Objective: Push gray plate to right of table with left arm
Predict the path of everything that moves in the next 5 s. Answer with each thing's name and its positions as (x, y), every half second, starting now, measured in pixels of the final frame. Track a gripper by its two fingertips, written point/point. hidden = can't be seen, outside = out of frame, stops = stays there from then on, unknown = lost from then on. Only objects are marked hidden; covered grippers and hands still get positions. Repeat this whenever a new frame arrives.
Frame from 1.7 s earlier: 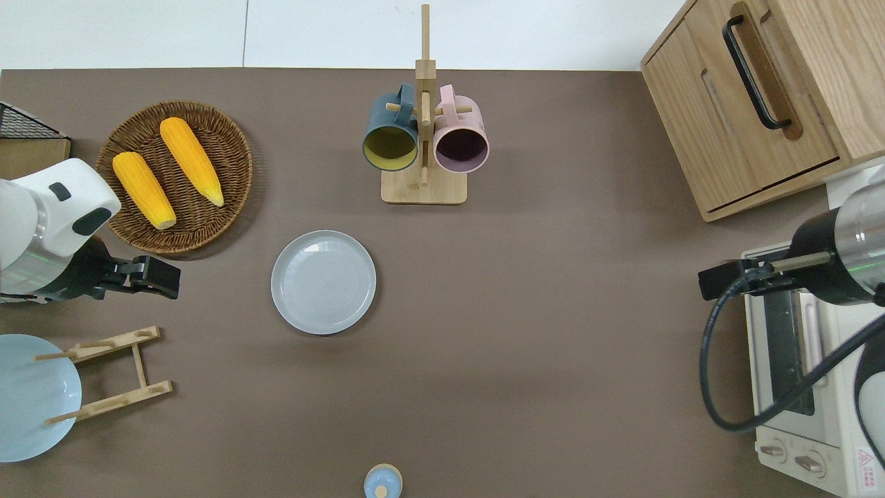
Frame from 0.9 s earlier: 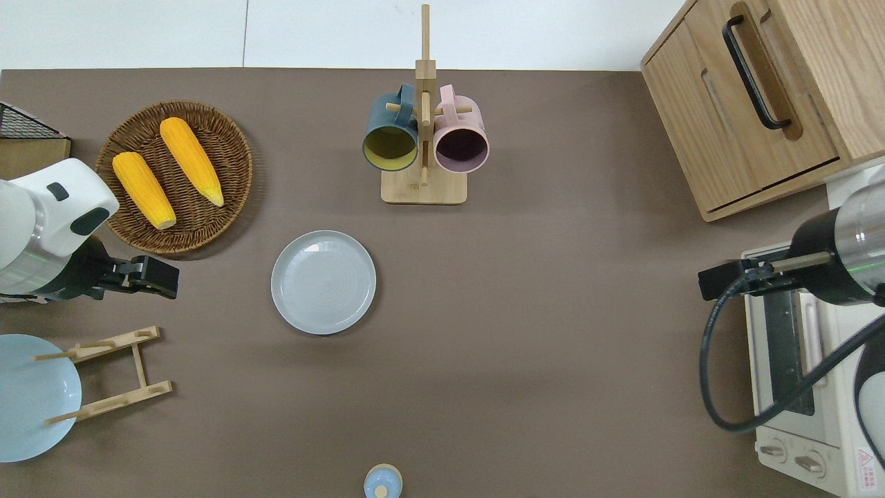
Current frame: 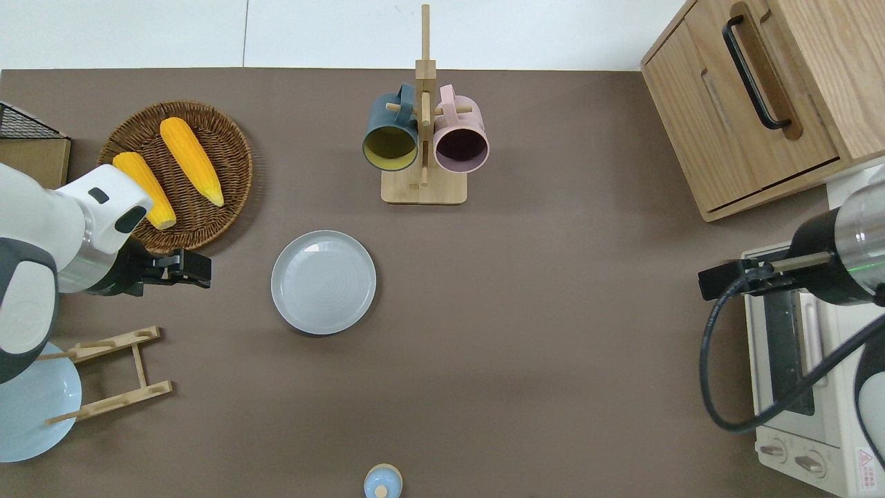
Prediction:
gray plate: (324, 282) (324, 282) (324, 282) (324, 282) (324, 282) (324, 282) (323, 285) (322, 290) (337, 292) (367, 297) (398, 306)
robot's left gripper: (207, 282)/(145, 290) (245, 286)/(188, 296) (264, 292)/(212, 303) (277, 298)/(228, 311) (295, 301)/(248, 314) (293, 302)/(254, 313) (279, 306)/(273, 308) (277, 305)/(275, 306) (292, 308)/(290, 309) (325, 317)/(323, 318) (358, 330)/(356, 331)

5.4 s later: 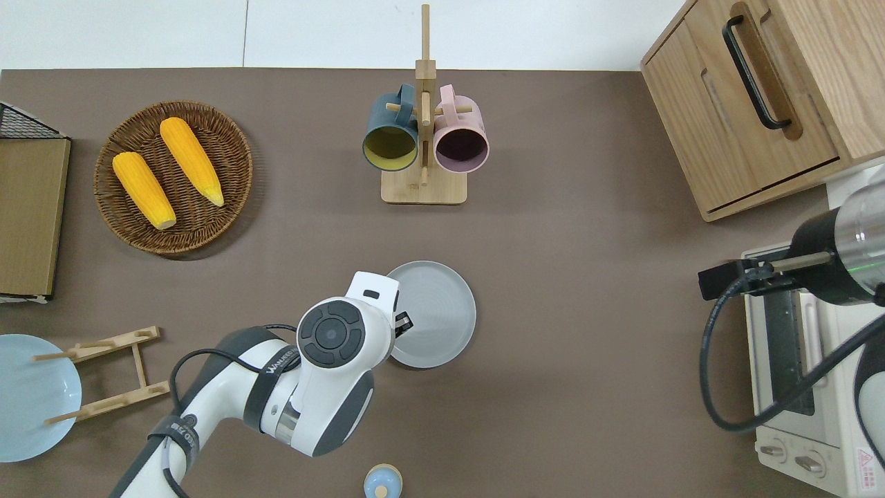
gray plate: (425, 314) (469, 323) (498, 319) (521, 317) (541, 318) (556, 318) stops
robot's left gripper: (385, 340)/(384, 341) (429, 353)/(428, 354) (463, 352)/(462, 354) (487, 353)/(485, 354) (509, 355)/(508, 356) (525, 356)/(524, 357) (527, 352)/(518, 362) (537, 339)/(505, 374) (530, 332)/(496, 365) (490, 312)/(446, 341) (393, 297)/(330, 315)

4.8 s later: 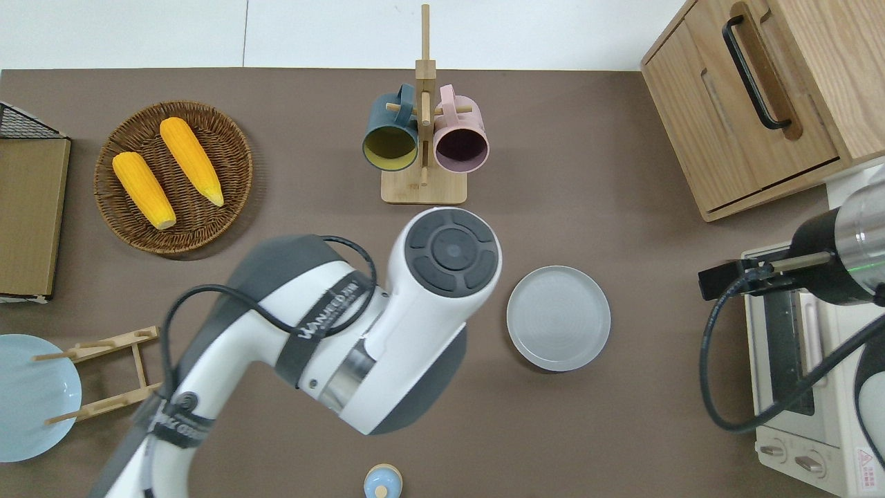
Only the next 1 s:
robot's left gripper: (448, 306)/(393, 329) (288, 287)/(216, 298) (171, 272)/(98, 272)

